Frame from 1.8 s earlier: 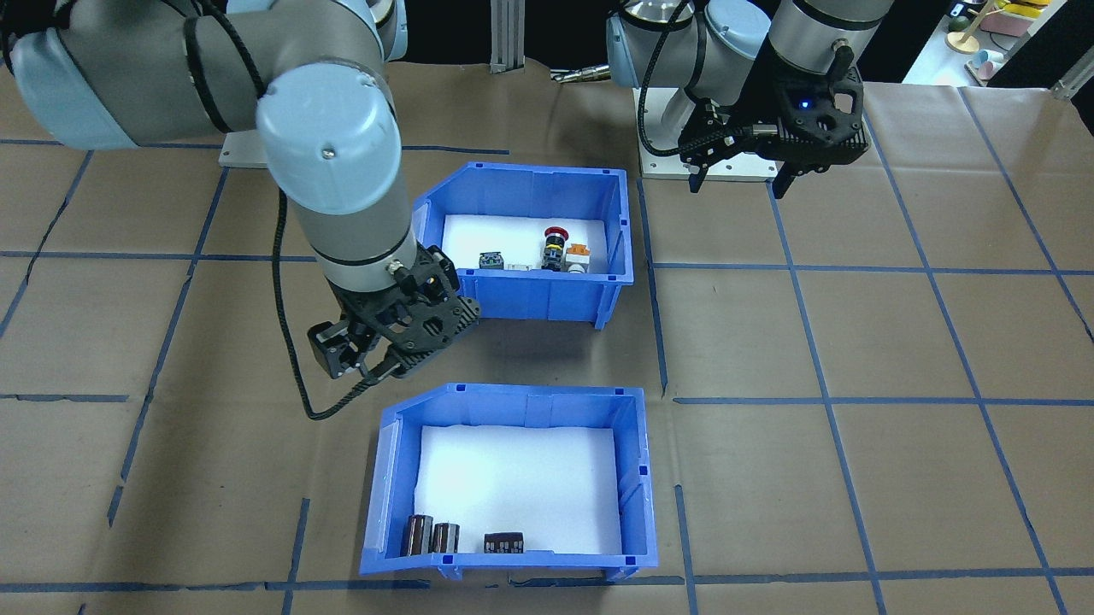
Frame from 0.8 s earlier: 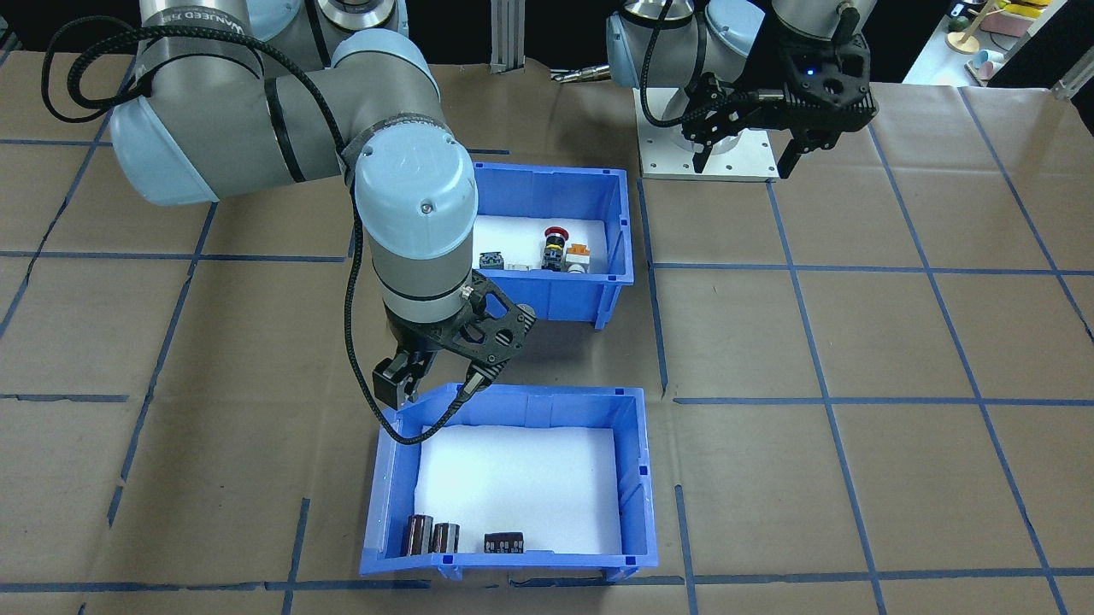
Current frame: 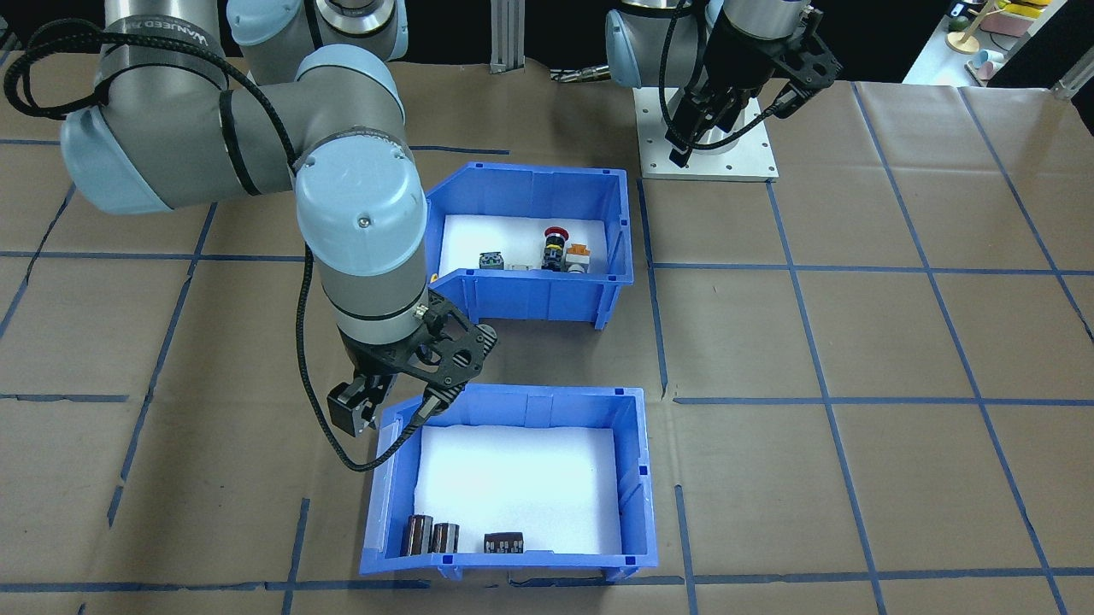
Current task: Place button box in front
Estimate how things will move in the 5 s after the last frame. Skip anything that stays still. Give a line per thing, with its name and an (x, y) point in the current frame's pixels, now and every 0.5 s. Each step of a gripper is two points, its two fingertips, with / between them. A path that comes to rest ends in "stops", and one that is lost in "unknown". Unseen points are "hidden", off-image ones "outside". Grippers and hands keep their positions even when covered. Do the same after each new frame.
blue bin with black capacitors: (509, 480) (509, 480) (509, 480) (509, 480) (509, 480) (509, 480) (504, 482) (451, 496) (399, 510) (331, 514) (227, 496)
robot's left gripper: (724, 132)/(680, 163) (705, 117)/(683, 159) (671, 107)/(665, 154) (644, 100)/(646, 148) (630, 100)/(639, 148) (616, 104)/(626, 152) (593, 119)/(599, 169) (577, 145)/(578, 194) (560, 149)/(560, 197) (550, 163)/(549, 200) (544, 182)/(544, 187)
robot's right gripper: (425, 355)/(376, 418) (408, 352)/(356, 414) (423, 348)/(374, 411) (473, 339)/(444, 405) (530, 355)/(517, 420) (549, 356)/(543, 417) (543, 387)/(540, 408) (539, 396)/(539, 401) (494, 414)/(494, 419) (375, 430)/(374, 436) (246, 406)/(245, 412)

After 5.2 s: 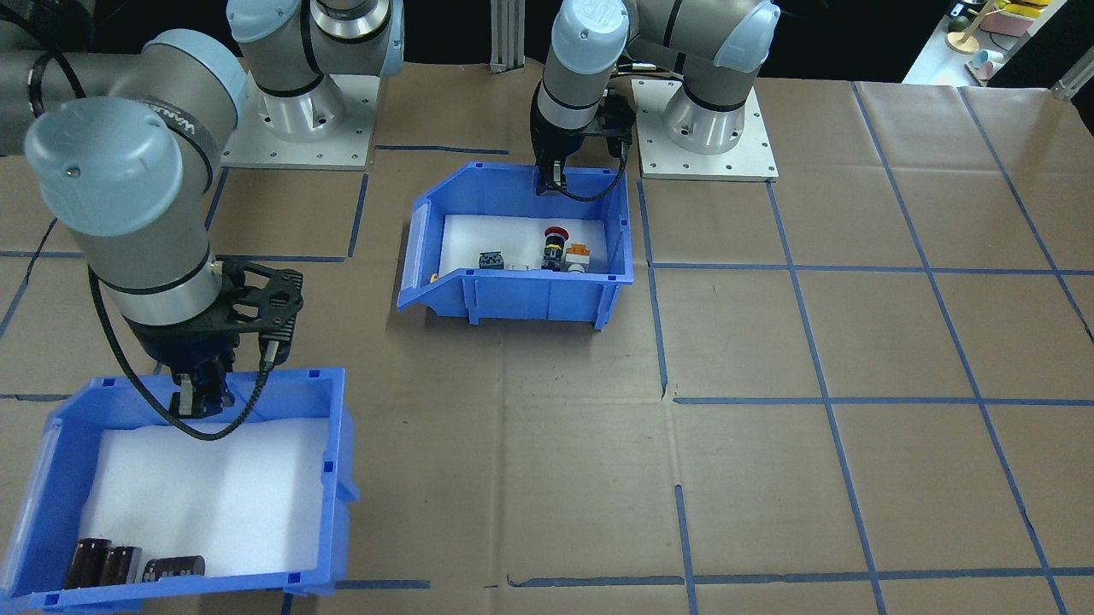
blue bin with push buttons: (520, 243) (526, 289) (532, 336) (538, 382) (521, 440) (506, 485) stops
blue bin with black capacitors: (186, 489) (191, 432) (196, 376) (201, 319) (204, 312) (210, 307) (231, 291) (252, 274) (277, 257) (326, 242) (368, 242)
robot's left gripper: (538, 181)/(538, 181) (542, 183)/(542, 183) (570, 227)/(570, 227) (560, 319)/(560, 319) (537, 400)/(537, 402) (531, 381)/(530, 438) (543, 379)/(536, 442) (569, 330)/(554, 393) (652, 214)/(606, 264) (707, 152)/(631, 174) (740, 152)/(657, 147)
robot's right gripper: (217, 383)/(216, 388) (201, 310)/(199, 315) (214, 261)/(212, 266) (225, 243)/(224, 248) (225, 242)/(224, 247) (229, 239)/(228, 244) (245, 223)/(243, 227) (265, 211)/(263, 215) (300, 194)/(298, 199) (349, 181)/(348, 185) (388, 170)/(387, 174)

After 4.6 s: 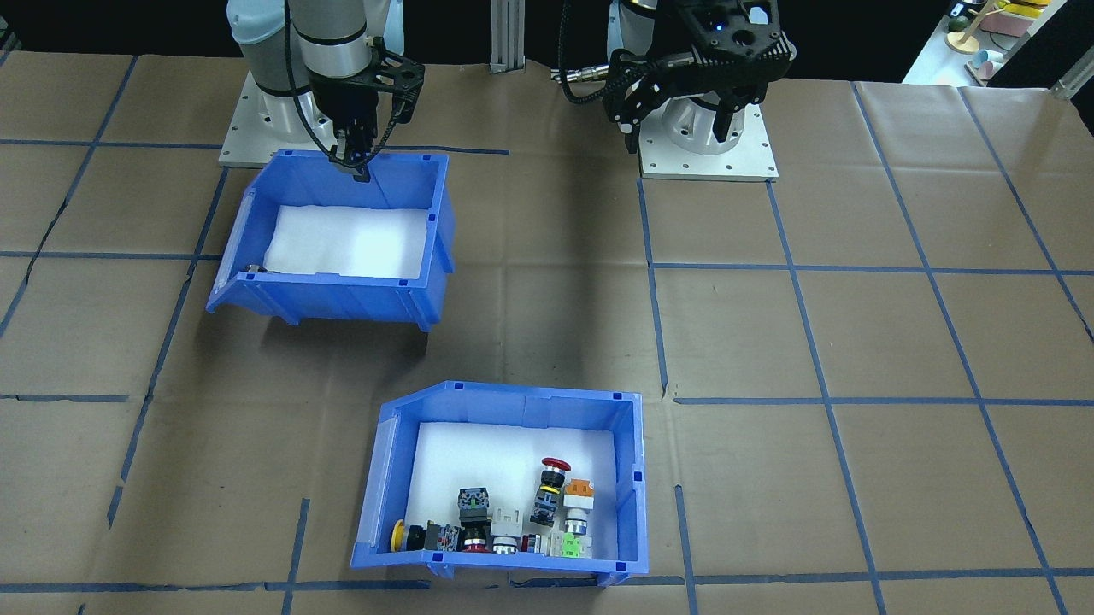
blue bin with black capacitors: (338, 237) (379, 244) (420, 250) (445, 257) (453, 265) (461, 273) stops
robot's left gripper: (715, 140)/(634, 152) (753, 163)/(671, 155) (773, 172)/(692, 163) (775, 191)/(694, 183) (786, 186)/(705, 181) (790, 181)/(710, 180) (778, 170)/(701, 172) (776, 169)/(699, 171) stops
robot's right gripper: (362, 176)/(361, 181) (396, 172)/(394, 177) (435, 182)/(434, 187) (480, 204)/(479, 208) (481, 192)/(481, 227) (474, 189)/(471, 226) (425, 175)/(402, 212) (378, 189)/(320, 222) (325, 171)/(242, 188) (290, 205)/(206, 206) (299, 222)/(215, 221)

